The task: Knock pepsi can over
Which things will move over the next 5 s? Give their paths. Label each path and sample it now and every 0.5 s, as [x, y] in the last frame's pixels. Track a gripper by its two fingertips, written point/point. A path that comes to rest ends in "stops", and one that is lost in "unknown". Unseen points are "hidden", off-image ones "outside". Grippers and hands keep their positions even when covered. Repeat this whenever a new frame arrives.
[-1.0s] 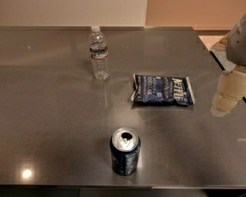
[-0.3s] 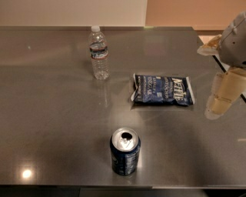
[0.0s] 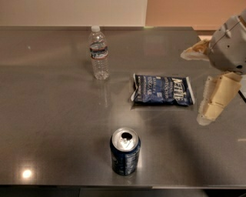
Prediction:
blue Pepsi can: [125, 152] [125, 152] [125, 152] [125, 152] [125, 152] [125, 152] [125, 152] [125, 149] [124, 147] [136, 129] [148, 114]
robot gripper with beige fingers: [181, 56]/[200, 123] [160, 66]/[187, 141] [138, 80]/[171, 160] [125, 92]/[159, 172] [118, 102]/[151, 180] [114, 110]/[145, 183] [111, 119]/[138, 182] [111, 124]/[130, 171] [110, 130]/[121, 161] [121, 113]/[131, 142] [132, 100]/[143, 127]

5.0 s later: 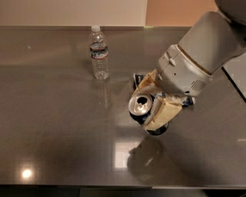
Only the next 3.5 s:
blue Pepsi can: [148, 114] [154, 111] [159, 112] [160, 118] [160, 124] [156, 124] [151, 125] [148, 126]
robot gripper with beige fingers: [132, 100]/[143, 127] [136, 99]/[149, 125] [141, 101]/[153, 127] [141, 107]/[154, 134] [141, 113]/[155, 141] [136, 108]/[158, 149] [132, 103]/[162, 157] [129, 100]/[164, 162]

